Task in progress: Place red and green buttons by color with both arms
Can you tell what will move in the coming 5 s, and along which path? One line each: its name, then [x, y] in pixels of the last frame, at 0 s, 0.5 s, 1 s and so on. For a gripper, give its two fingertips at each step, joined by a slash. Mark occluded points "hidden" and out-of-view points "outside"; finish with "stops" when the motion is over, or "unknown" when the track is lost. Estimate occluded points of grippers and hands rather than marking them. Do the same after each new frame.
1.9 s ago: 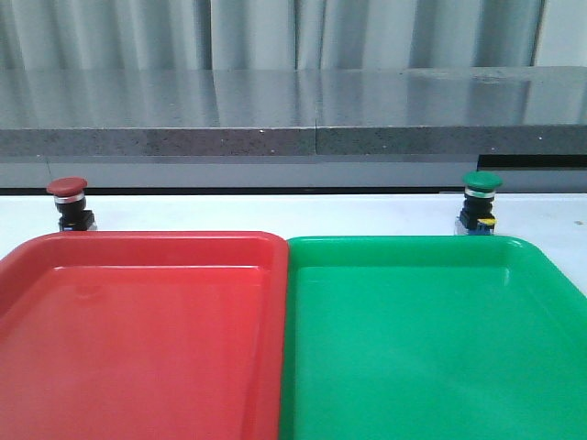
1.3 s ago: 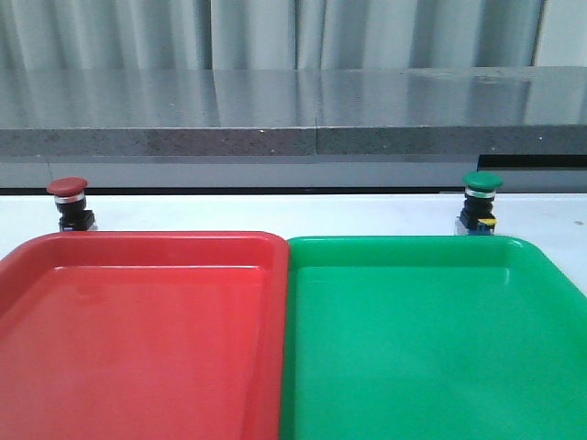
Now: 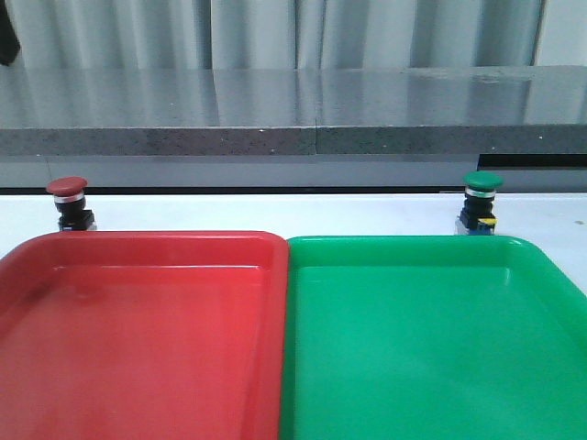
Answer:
red push button: [72, 207] [72, 207] [72, 207] [72, 207] [72, 204] [71, 159] [84, 189] [80, 255] [70, 287] [67, 291] [67, 291]
robot's left gripper: outside/[0, 68] [12, 149]/[59, 147] [39, 196]/[84, 193] [46, 205]/[86, 201] [55, 200]/[84, 197] [53, 148]/[83, 144] [70, 152]/[106, 151] [64, 249]/[103, 248] [51, 275]/[91, 276] [49, 283]/[100, 283] [29, 211]/[82, 211]

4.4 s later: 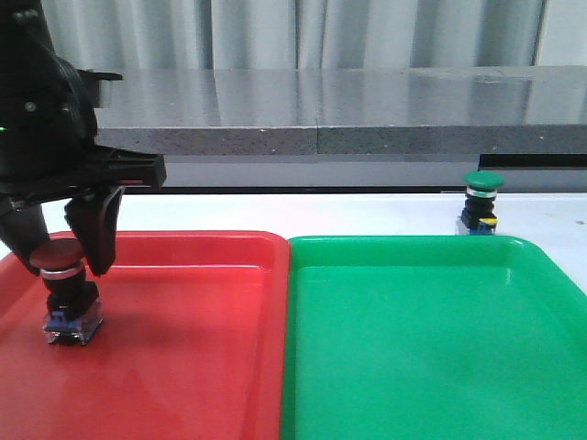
robot's left gripper: [49, 282]/[99, 282] [37, 240]/[90, 240] [20, 64]/[24, 63] outside outside stops

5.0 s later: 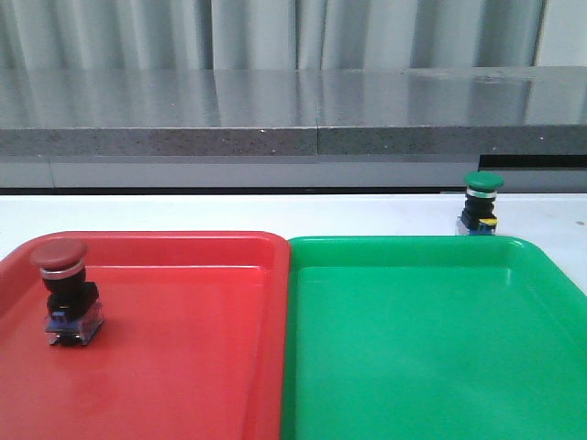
green push button: [480, 206] [480, 206] [480, 206] [480, 206] [480, 206] [484, 185] [475, 130] [393, 177] [373, 243] [378, 269] [377, 270]
robot's right gripper: outside outside [550, 91]/outside [468, 147]/[531, 152] [452, 201]/[504, 204] [459, 199]/[494, 201] [468, 101]/[507, 105] [355, 138]/[396, 142] [349, 244]/[393, 247] [345, 274]/[401, 276] [339, 227]/[411, 231]

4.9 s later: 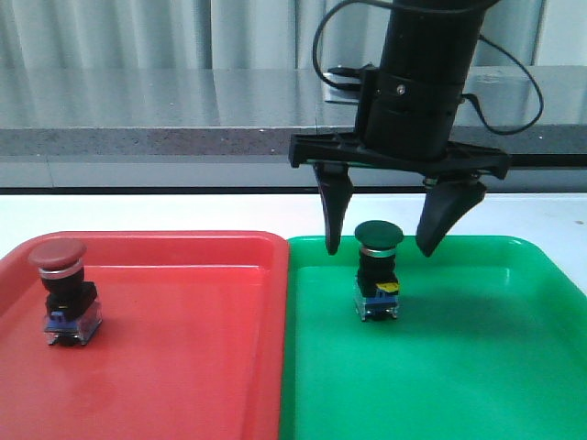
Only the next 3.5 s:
robot's right gripper: [337, 257]/[411, 260] [429, 91]/[438, 92] outside outside stops

